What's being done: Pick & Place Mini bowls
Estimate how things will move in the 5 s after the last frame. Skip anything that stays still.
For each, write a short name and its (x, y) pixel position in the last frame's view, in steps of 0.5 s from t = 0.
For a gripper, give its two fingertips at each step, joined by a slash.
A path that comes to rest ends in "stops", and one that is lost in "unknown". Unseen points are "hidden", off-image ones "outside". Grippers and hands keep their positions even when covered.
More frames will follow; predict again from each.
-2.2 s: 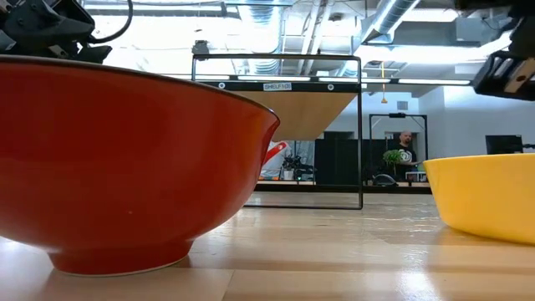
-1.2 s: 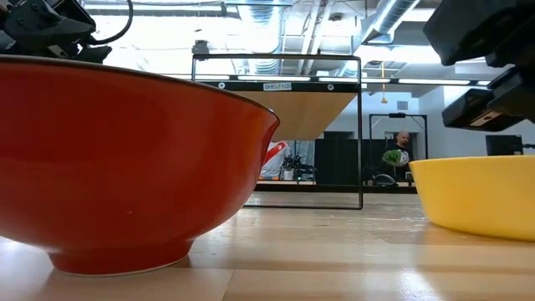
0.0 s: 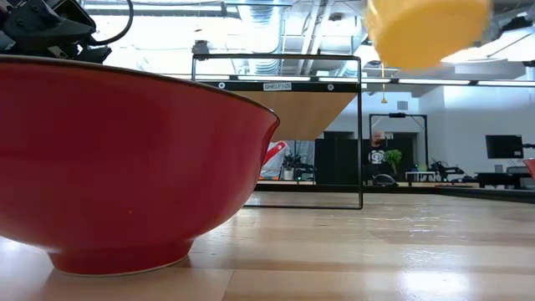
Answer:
small yellow bowl: (428, 25) (328, 15) (282, 26) (274, 55) (272, 90) (273, 90) hidden hidden hidden hidden hidden
robot's right gripper: outside (342, 4)/(342, 4) (293, 26)/(293, 26) (283, 59)/(283, 59) (288, 88)/(288, 88) (289, 89)/(289, 89) (293, 90)/(292, 90) (288, 86)/(285, 85) (282, 70)/(279, 68) (315, 66)/(312, 67) outside

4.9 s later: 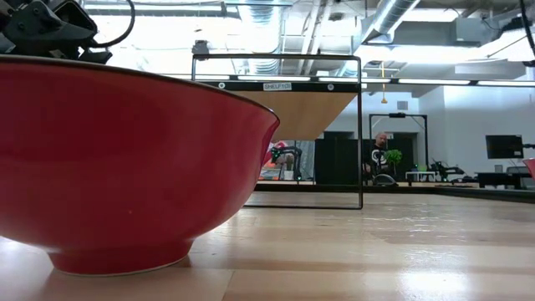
small red bowl: (533, 184) (533, 184) (533, 184) (533, 184) (533, 184) (533, 184) (533, 184) (533, 181) (533, 154) (525, 74) (486, 17)
robot's left gripper: (119, 63)/(104, 47) (119, 60)/(104, 44) (120, 55)/(105, 39) (120, 53)/(105, 37) (121, 49)/(105, 33) (121, 46)/(106, 29) (121, 44)/(106, 27) stops
robot's right gripper: outside/(337, 5) outside outside outside outside outside outside outside outside outside outside

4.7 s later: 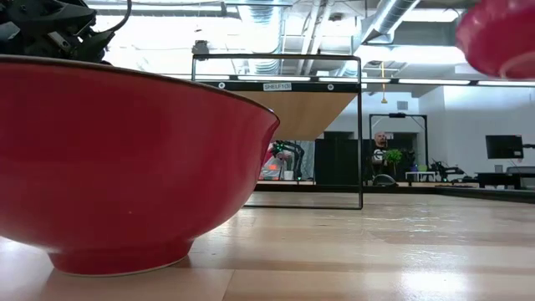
small red bowl: (518, 35) (464, 5) (394, 12) (329, 20) (300, 32) (285, 49) (281, 56) (279, 58) (282, 69) (282, 73) (280, 73)
robot's right gripper: outside outside outside (336, 8)/(336, 8) (302, 19)/(302, 19) (292, 44)/(292, 44) (290, 48)/(290, 48) (287, 51)/(287, 51) (284, 55)/(284, 55) (289, 69)/(289, 69) (288, 65)/(287, 66)

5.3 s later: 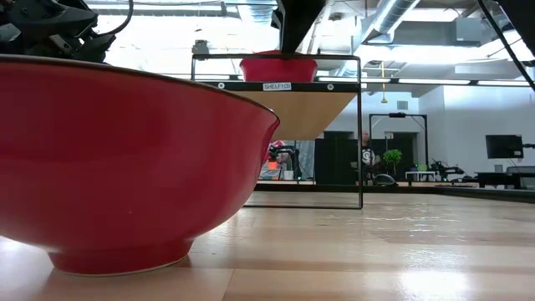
robot's left gripper: (123, 45)/(107, 29) (123, 45)/(107, 29) (123, 43)/(107, 26) (126, 9)/outside (134, 36)/(123, 18) (122, 33)/(114, 15) (137, 67)/(133, 53) (117, 104)/(113, 93) (121, 134)/(117, 126) (131, 138)/(124, 133) (111, 157)/(102, 154)
robot's right gripper: (289, 62)/(288, 64) (285, 30)/(283, 36) outside outside outside (395, 4)/(395, 4) outside (437, 16)/(437, 16) (422, 59)/(422, 59) stops

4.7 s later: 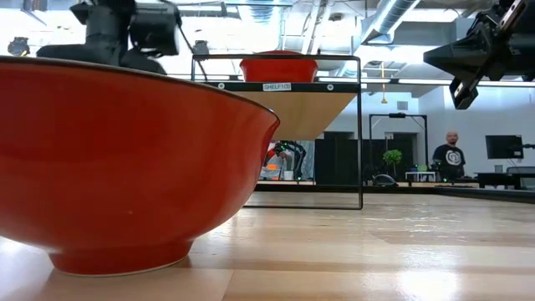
robot's left gripper: (117, 151)/(109, 147) (113, 158)/(105, 155) (116, 158)/(109, 157) (115, 157)/(108, 156) (115, 154)/(106, 153) (116, 159)/(108, 159) (109, 175)/(100, 176) (109, 179)/(108, 179) (113, 151)/(113, 151) (124, 93)/(124, 93) (180, 18)/(180, 18)

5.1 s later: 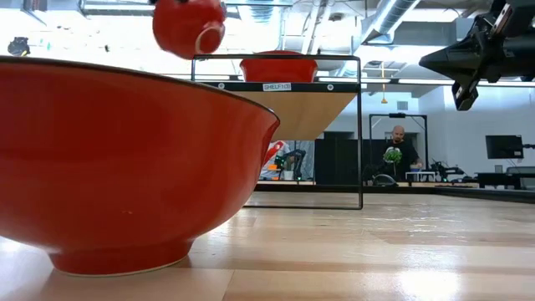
small red bowl: (189, 24) (228, 13) (267, 30) (275, 29) (279, 29) (278, 28) (279, 41) (277, 43) (277, 44) (277, 46) (278, 53)
robot's left gripper: (192, 11)/(192, 11) (228, 1)/(228, 1) (262, 32)/(262, 32) (264, 37)/(264, 37) (264, 38)/(264, 38) (259, 39)/(259, 39) (258, 51)/(258, 51) (255, 54)/(255, 54) (256, 54)/(255, 54) (257, 55)/(256, 55) (259, 64)/(258, 64)

